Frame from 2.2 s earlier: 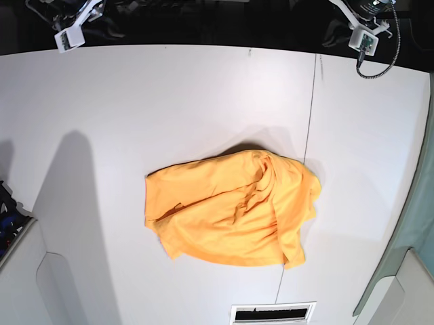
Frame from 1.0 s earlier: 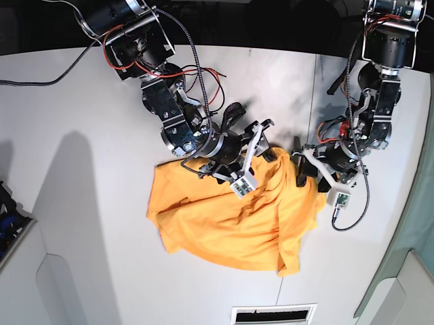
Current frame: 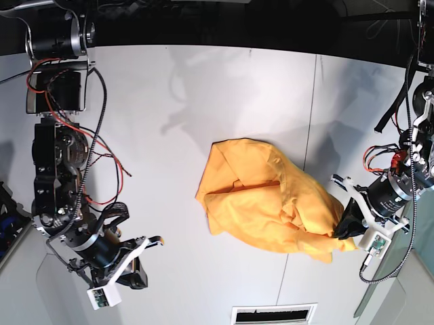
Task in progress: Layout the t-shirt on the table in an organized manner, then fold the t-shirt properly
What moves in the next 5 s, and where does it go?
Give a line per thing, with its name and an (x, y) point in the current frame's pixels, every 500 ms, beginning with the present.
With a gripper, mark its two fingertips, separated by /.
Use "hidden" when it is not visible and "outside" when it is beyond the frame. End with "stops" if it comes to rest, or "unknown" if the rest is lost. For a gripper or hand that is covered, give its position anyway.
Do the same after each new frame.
orange t-shirt: (264, 200) (266, 199) (267, 199) (257, 191) (240, 178) (224, 165) (208, 150) (193, 135) (200, 135) (212, 167) (200, 174)
robot's left gripper: (330, 233)/(329, 232) (312, 206)/(311, 205) (313, 202)/(312, 201) (347, 248)/(346, 247) (361, 284)/(360, 283) (253, 272)/(232, 247) (213, 202)/(190, 176) (270, 184)/(249, 171) (285, 164)/(273, 160) (301, 187)/(299, 187) (313, 231)/(305, 225)
robot's right gripper: (150, 286)/(150, 286) (247, 202)/(225, 210) (288, 168)/(288, 168) (253, 238)/(253, 238) (223, 232)/(203, 240) (167, 231)/(149, 231) (113, 229)/(99, 224) (100, 153)/(84, 147) (135, 133)/(116, 130) (118, 184)/(116, 184) (85, 281)/(75, 280)

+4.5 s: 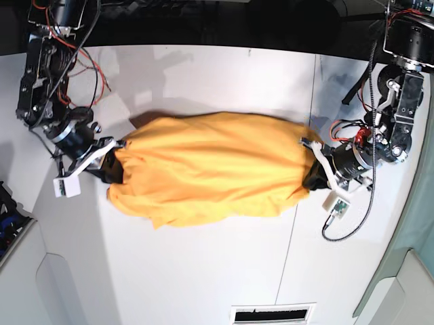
orange t-shirt: (212, 167) (200, 174) (189, 182) (180, 188) (181, 186) (182, 183) (185, 183) (189, 183) (192, 183) (183, 173) (169, 162)
robot's left gripper: (301, 187)/(299, 187) (313, 231)/(305, 225) (313, 197)/(294, 187) (313, 179)/(295, 172) (287, 169)/(286, 168) (289, 162)/(288, 162) (319, 211)/(318, 210) (324, 209)/(312, 199) (323, 168)/(309, 158) (327, 169)/(312, 158) (330, 167)/(315, 157)
robot's right gripper: (118, 184)/(116, 184) (85, 281)/(75, 280) (116, 195)/(98, 192) (160, 141)/(142, 138) (179, 159)/(172, 159) (175, 139)/(175, 139) (110, 191)/(110, 191) (134, 148)/(115, 147) (212, 123)/(198, 126) (206, 173)/(205, 173) (51, 165)/(50, 165)

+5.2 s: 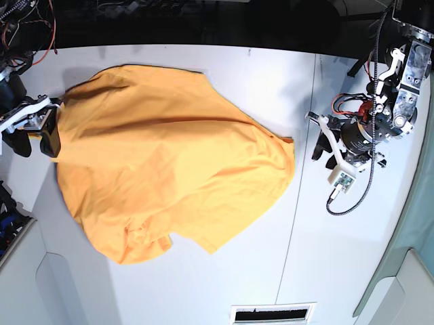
orange t-shirt: (164, 157) (161, 150) (161, 152) (160, 149) (152, 146) (156, 144) (157, 144) (183, 142) (212, 141) (222, 135) (225, 137)
robot's left gripper: (320, 166)/(305, 157) (308, 173)/(293, 167) (293, 184)/(279, 179) (281, 160)/(280, 160) (275, 141)/(271, 137) (301, 212)/(289, 208) (270, 203)/(256, 200) (288, 201)/(287, 201) (367, 170)/(366, 170) (390, 191)/(379, 190) (299, 133)/(298, 132)
robot's right gripper: (53, 158)/(29, 158) (58, 158)/(39, 152) (104, 185)/(87, 177) (104, 159)/(102, 159) (86, 161)/(76, 159) (88, 180)/(76, 177) (114, 182)/(93, 176) (113, 178)/(92, 173) (111, 181)/(90, 175) (89, 226)/(67, 218) (127, 210)/(123, 210)

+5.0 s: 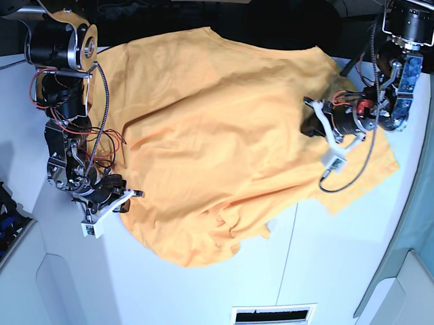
orange t-shirt: (225, 137) (224, 141) (251, 144) (251, 144) (252, 145) (244, 145) (234, 145) (235, 142) (237, 141) (237, 141) (222, 148)
robot's left gripper: (299, 133)/(298, 132) (319, 162)/(319, 162) (326, 213)/(326, 212) (316, 229)/(307, 225) (295, 182)/(288, 179) (304, 178)/(303, 178) (306, 176)/(305, 176) (306, 177)/(305, 176) (305, 175)/(304, 175) (304, 174)/(303, 174) (295, 175)/(294, 174)
robot's right gripper: (127, 210)/(123, 210) (106, 176)/(106, 176) (138, 143)/(136, 143) (100, 196)/(85, 191) (142, 179)/(140, 179) (77, 226)/(77, 226) (21, 165)/(21, 165) (62, 170)/(42, 166) (83, 203)/(65, 195) (147, 187)/(133, 187) (82, 229)/(82, 229)

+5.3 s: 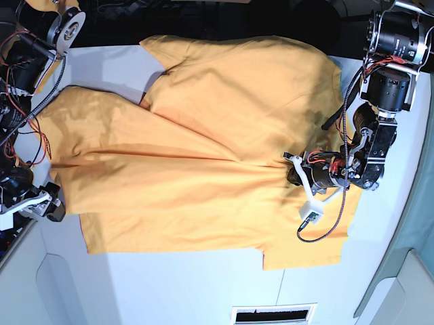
orange t-shirt: (210, 153) (210, 153) (210, 152) (203, 151) (194, 150) (197, 150) (197, 150) (197, 150) (201, 151) (214, 153) (214, 153)
robot's left gripper: (289, 177)/(286, 175) (314, 198)/(308, 194) (301, 144)/(295, 140) (296, 131)/(290, 128) (295, 132)/(290, 129) (296, 133)/(291, 129) (297, 133)/(291, 129) (297, 133)/(292, 129) (310, 134)/(305, 129) (321, 132)/(316, 127) (322, 136)/(317, 132)
robot's right gripper: (63, 220)/(45, 211) (66, 149)/(51, 140) (53, 115)/(39, 106) (50, 130)/(49, 129) (25, 148)/(5, 138) (33, 121)/(11, 112) (52, 116)/(35, 104) (47, 123)/(38, 116) (17, 126)/(16, 126) (13, 125)/outside (65, 113)/(55, 103)

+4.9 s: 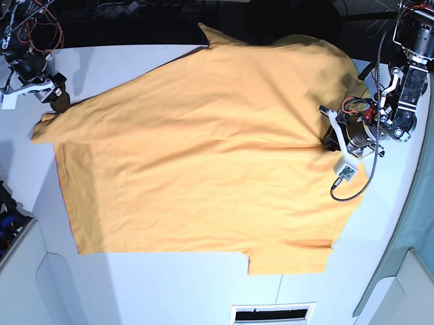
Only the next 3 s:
orange t-shirt: (214, 153) (214, 153) (214, 153) (212, 152) (210, 150) stops
robot's right gripper: (62, 112)/(51, 102) (68, 134)/(61, 128) (47, 108)/(47, 108) (85, 116)/(76, 110) (62, 109)/(62, 109) (67, 85)/(57, 77) (62, 180)/(62, 180)

